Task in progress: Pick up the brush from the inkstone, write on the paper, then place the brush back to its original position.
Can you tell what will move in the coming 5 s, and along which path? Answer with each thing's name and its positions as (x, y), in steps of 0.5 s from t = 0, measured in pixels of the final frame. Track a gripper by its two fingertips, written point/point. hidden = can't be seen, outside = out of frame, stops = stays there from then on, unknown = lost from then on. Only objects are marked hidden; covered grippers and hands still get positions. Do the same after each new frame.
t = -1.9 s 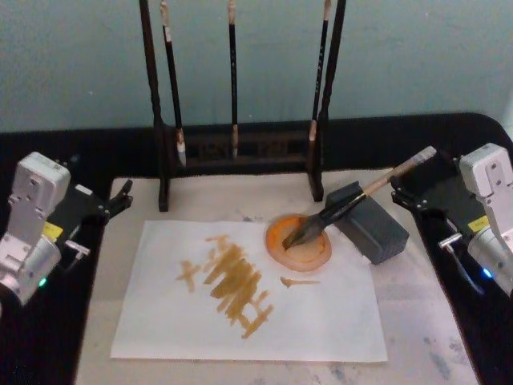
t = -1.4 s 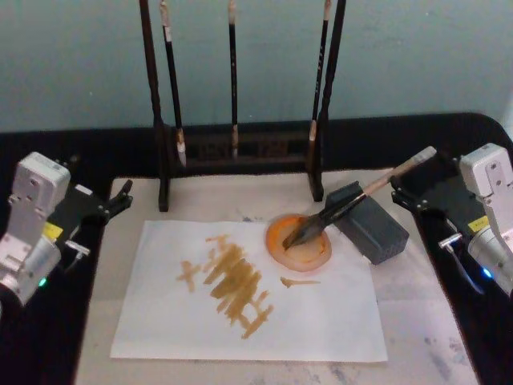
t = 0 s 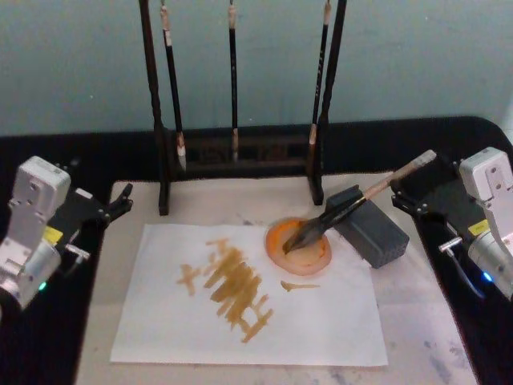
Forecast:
robot's right gripper: (393, 179)/(439, 152) (393, 179)/(439, 152) (388, 178)/(435, 152) (383, 180)/(429, 164) (387, 186)/(432, 176) (395, 187)/(433, 193) (390, 173)/(420, 188) (384, 164)/(408, 183) (382, 162)/(403, 185) (383, 165)/(404, 188) (380, 165)/(401, 188)

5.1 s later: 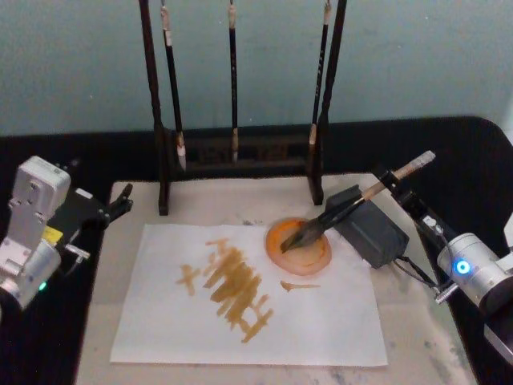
large calligraphy brush: (358, 201) (358, 201) (357, 200) (357, 199) (355, 194) (352, 181) (349, 168) (342, 170) (335, 182) (336, 195) (338, 207)
robot's right gripper: (379, 165)/(400, 187) (375, 165)/(397, 186) (378, 166)/(395, 183) (383, 171)/(390, 179) (386, 174)/(389, 178) (384, 168)/(388, 171) (377, 138)/(381, 140) (353, 136)/(359, 135) (340, 161)/(347, 157) (344, 184)/(351, 179) (344, 191)/(351, 185)

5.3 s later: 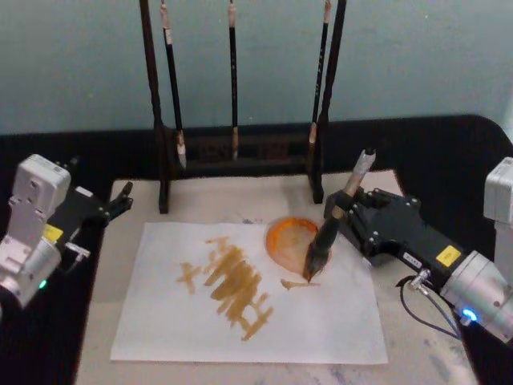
large calligraphy brush: (338, 215) (333, 219) (331, 226) (330, 236) (327, 247) (336, 230) (352, 194) (362, 172) (364, 171) (363, 178) (360, 183)
robot's right gripper: (340, 191)/(347, 185) (335, 196)/(342, 191) (333, 203)/(340, 198) (329, 216)/(336, 210) (323, 231)/(330, 224) (335, 215)/(341, 208) (362, 168)/(369, 163) (379, 143)/(385, 142) (387, 147)/(392, 148) (391, 153)/(395, 156) (388, 158)/(391, 161)

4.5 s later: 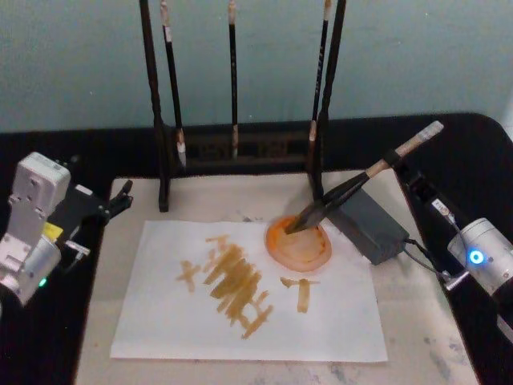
large calligraphy brush: (363, 178) (360, 183) (357, 188) (356, 194) (356, 198) stops
robot's right gripper: (391, 153)/(395, 156) (388, 158)/(391, 161) (386, 162)/(389, 165) (386, 168)/(388, 171) (386, 172)/(388, 175) (385, 174)/(387, 178) (385, 175)/(388, 178) (382, 171)/(388, 179) (378, 165)/(391, 184) (379, 168)/(395, 190) (397, 184)/(423, 198)

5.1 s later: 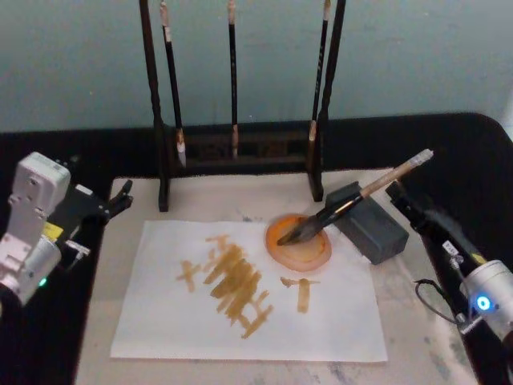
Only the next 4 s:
robot's right gripper: (392, 186)/(424, 195) (359, 195)/(407, 182) (350, 196)/(399, 178) stops

